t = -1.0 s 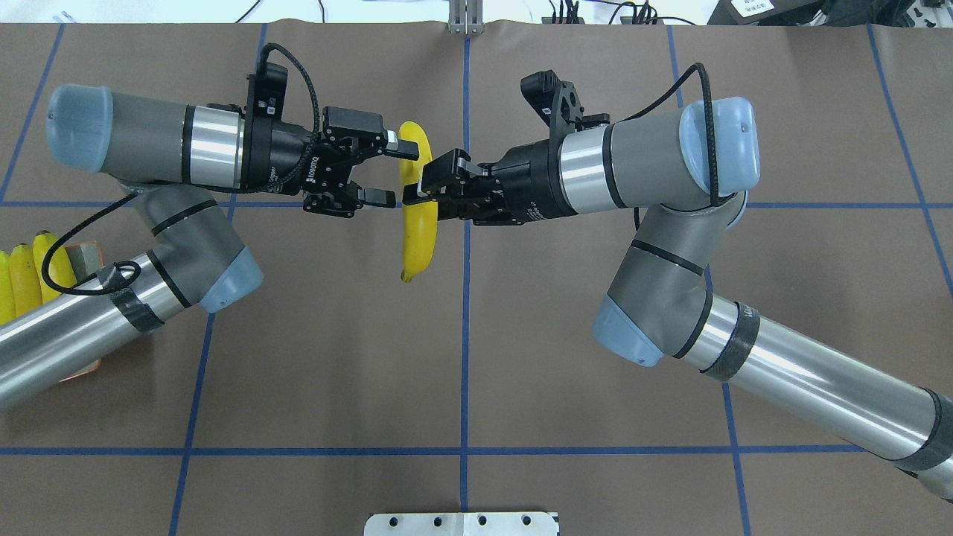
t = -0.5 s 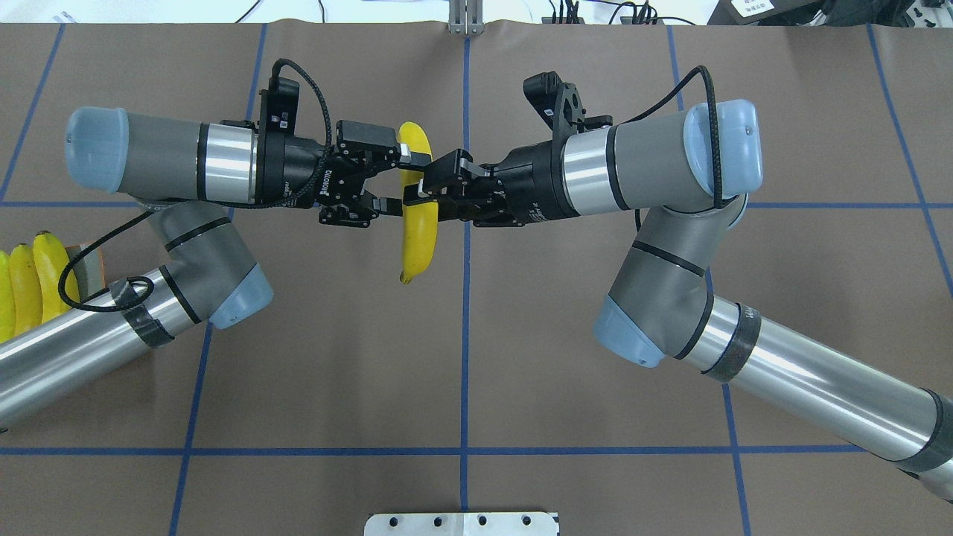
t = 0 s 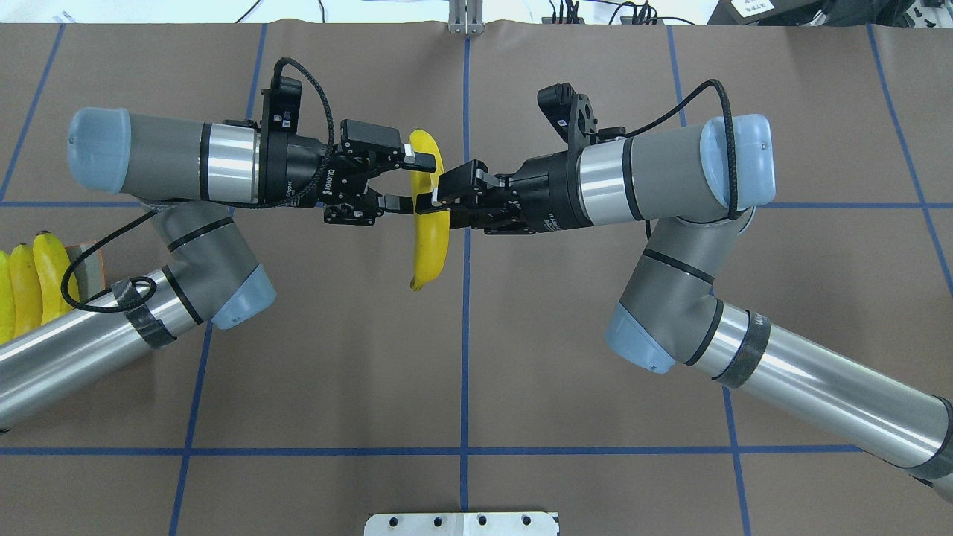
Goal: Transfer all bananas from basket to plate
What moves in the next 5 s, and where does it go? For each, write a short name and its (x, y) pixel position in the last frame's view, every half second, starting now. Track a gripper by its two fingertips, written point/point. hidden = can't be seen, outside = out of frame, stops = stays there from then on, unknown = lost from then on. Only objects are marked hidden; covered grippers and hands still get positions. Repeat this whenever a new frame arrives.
yellow banana: (430, 210) (426, 210) (422, 213) (411, 219) (349, 227) (287, 235) (225, 245) (164, 260) (110, 276) (71, 293) (67, 297)
robot's left gripper: (416, 203)/(433, 166) (417, 203)/(435, 165) (428, 195)/(438, 175) (417, 200)/(426, 182) (344, 191)/(353, 175) (289, 204)/(306, 192) (232, 226)/(256, 216) (172, 245)/(198, 240) (112, 262)/(141, 262) (69, 274)/(101, 274) (58, 282)/(90, 281)
robot's right gripper: (417, 207)/(439, 221) (413, 207)/(435, 221) (409, 204)/(432, 218) (430, 197)/(470, 226) (501, 198)/(535, 226) (567, 187)/(600, 209) (629, 161)/(665, 179) (716, 153)/(758, 164) (829, 143)/(879, 143) (851, 150)/(902, 147) (852, 151)/(903, 148)

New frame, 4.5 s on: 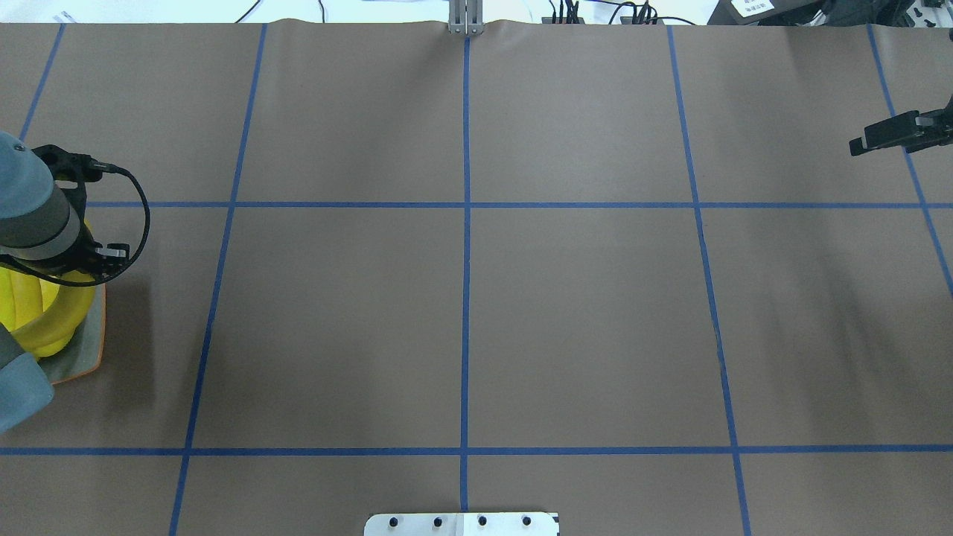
robot's left gripper: (69, 274)/(100, 274) (58, 282)/(90, 281) (59, 284)/(90, 284) (48, 287)/(89, 287) (37, 280)/(111, 280) (76, 253)/(146, 257) (37, 202)/(102, 215) outside outside outside outside
robot's right gripper: (851, 150)/(902, 147) (852, 151)/(903, 148) (851, 152)/(901, 149) (849, 150)/(897, 149) (855, 144)/(903, 144) (909, 130)/outside outside outside outside outside outside

